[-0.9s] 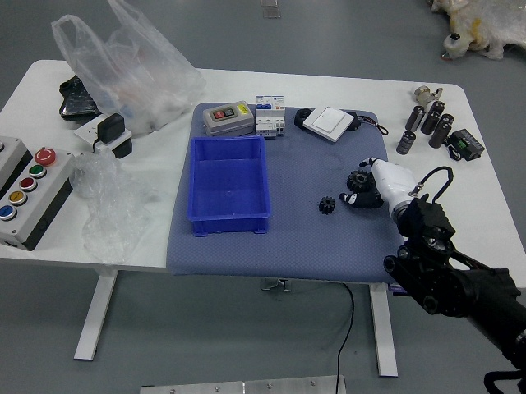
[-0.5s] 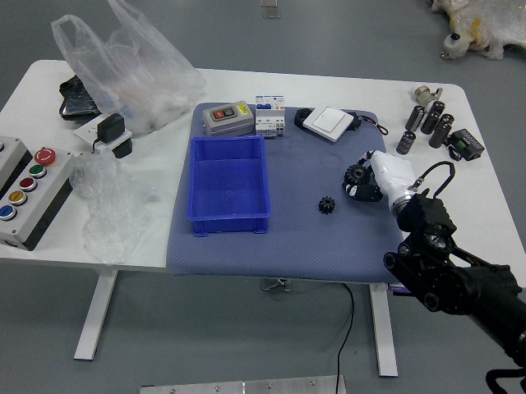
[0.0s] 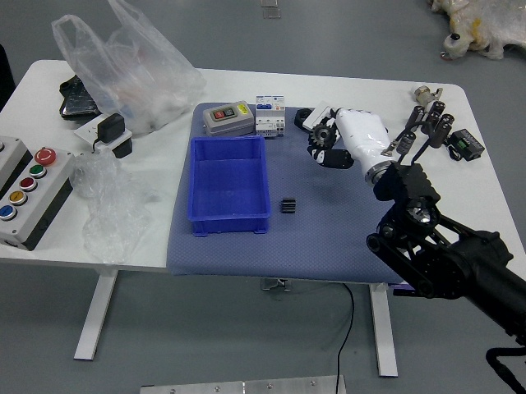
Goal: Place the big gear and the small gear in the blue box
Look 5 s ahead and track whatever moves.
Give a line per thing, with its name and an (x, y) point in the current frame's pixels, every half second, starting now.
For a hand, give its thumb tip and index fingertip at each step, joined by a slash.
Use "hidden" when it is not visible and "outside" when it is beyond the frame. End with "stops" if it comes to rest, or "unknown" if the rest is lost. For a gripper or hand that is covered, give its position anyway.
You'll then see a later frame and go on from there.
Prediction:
big black gear: (323, 136) (270, 150) (254, 176) (232, 168) (231, 176) (229, 169) (227, 164) stops
small black gear: (288, 205) (278, 204) (276, 205) (276, 205) (276, 205) (301, 204) (322, 203) stops
blue plastic box: (229, 185) (228, 185) (223, 185) (221, 185) stops
white and black robot hand: (316, 151)/(321, 121) (263, 166)/(267, 134) (251, 192)/(249, 160) (236, 184)/(232, 154) (236, 191)/(230, 161) (240, 177)/(232, 121) (310, 129)/(327, 70) (336, 163)/(348, 117) (322, 203)/(330, 159) (319, 204)/(322, 167) (313, 211)/(318, 181)
human hand on the right: outside outside outside (251, 23)/(257, 21) (288, 144)/(299, 160) (304, 193)/(311, 206) (341, 138)/(344, 144) (321, 42)/(328, 46) (206, 43)/(212, 51) outside outside

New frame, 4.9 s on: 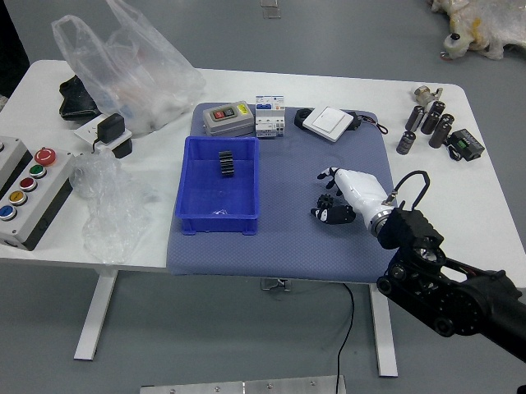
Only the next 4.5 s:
small black gear: (325, 203) (324, 206) (321, 181) (248, 164) (224, 188) (229, 195) (236, 195) stops
white and black robot hand: (312, 211)/(318, 177) (318, 210)/(317, 194) (315, 183)/(315, 166) (245, 173)/(240, 152) (224, 196)/(212, 175) (262, 168)/(256, 134) (324, 138)/(323, 93) (435, 148)/(430, 114) (506, 142)/(496, 106) (524, 146)/(520, 101)

